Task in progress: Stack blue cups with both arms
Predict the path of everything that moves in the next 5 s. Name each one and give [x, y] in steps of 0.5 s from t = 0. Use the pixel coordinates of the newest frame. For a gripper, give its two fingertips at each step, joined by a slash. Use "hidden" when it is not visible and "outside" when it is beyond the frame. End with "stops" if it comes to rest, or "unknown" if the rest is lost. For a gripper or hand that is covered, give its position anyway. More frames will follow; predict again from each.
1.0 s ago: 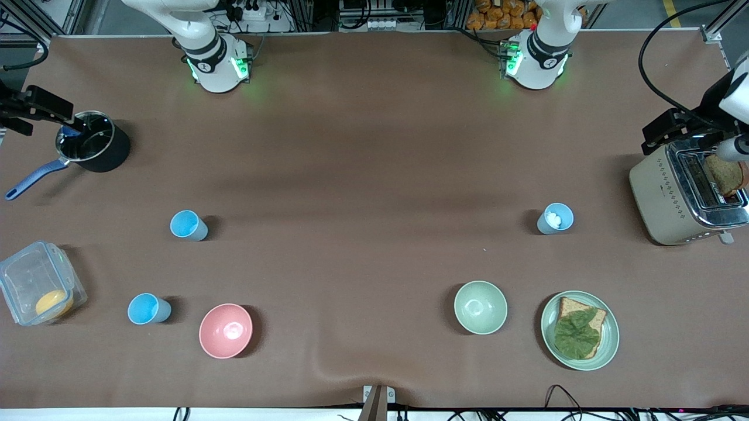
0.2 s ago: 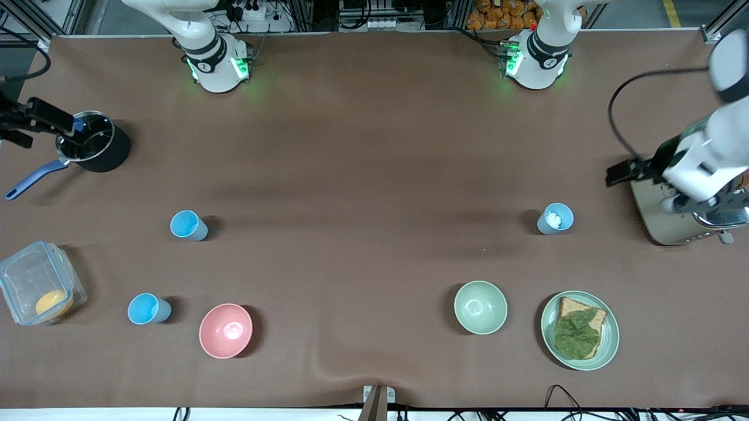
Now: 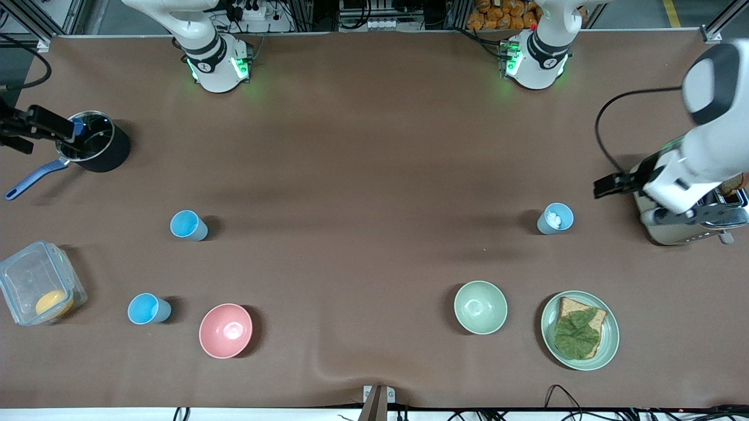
blue cup with white contents: [555, 219] [555, 219] [555, 219] [552, 219] [528, 216] [475, 210] [421, 204] [376, 199] [368, 202] stops
robot's left gripper: [596, 196]/[635, 193] [573, 213]/[606, 210] [559, 221]/[588, 217] [561, 220]/[572, 219] [542, 214]/[543, 214] [467, 192]/[467, 192] [413, 188]/[414, 188] [383, 194]/[384, 194] [372, 199]/[377, 197] [362, 208]/[388, 195] [411, 204]/[444, 187]
robot's right gripper: [34, 150]/[81, 147] [20, 218]/[62, 223] [37, 218]/[85, 221] [41, 213]/[85, 218] [69, 226]/[106, 231] [88, 199]/[119, 207] [129, 220]/[158, 225] [150, 226]/[178, 231] [157, 221]/[184, 226] [169, 222]/[181, 225] [175, 223]/[176, 223]

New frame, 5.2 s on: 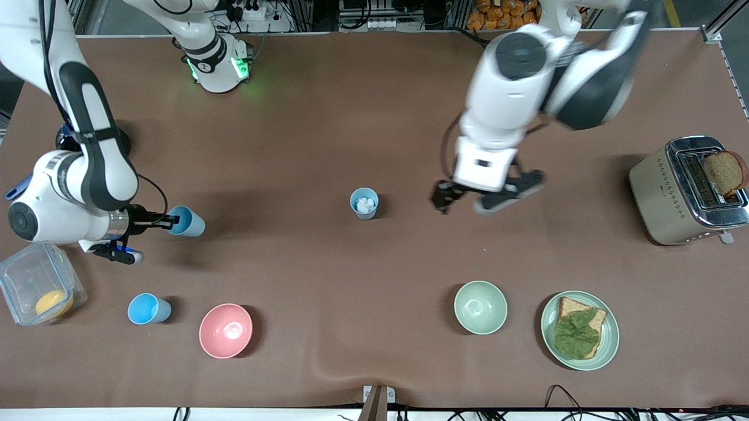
empty blue cup: [186, 222] [249, 215] [303, 208] [332, 201] [351, 199] [361, 198] stops
robot's left gripper: [442, 209]/[477, 192] [561, 219]/[602, 209] [627, 221]/[670, 216] [645, 221]/[687, 216] [647, 222]/[688, 216] [646, 222]/[686, 217] [643, 223]/[684, 217] [645, 223]/[686, 218] [656, 197]/[703, 192] [658, 168]/[707, 164] [651, 143]/[702, 140]
robot's right gripper: [175, 219]/[176, 219] [238, 213]/[240, 214] [298, 199]/[299, 200] [329, 192]/[330, 193] [343, 193]/[344, 194] [353, 188]/[354, 188] [353, 186]/[356, 189] [332, 188]/[351, 207] [233, 205]/[264, 219] [151, 188]/[189, 191] [106, 166]/[150, 162]

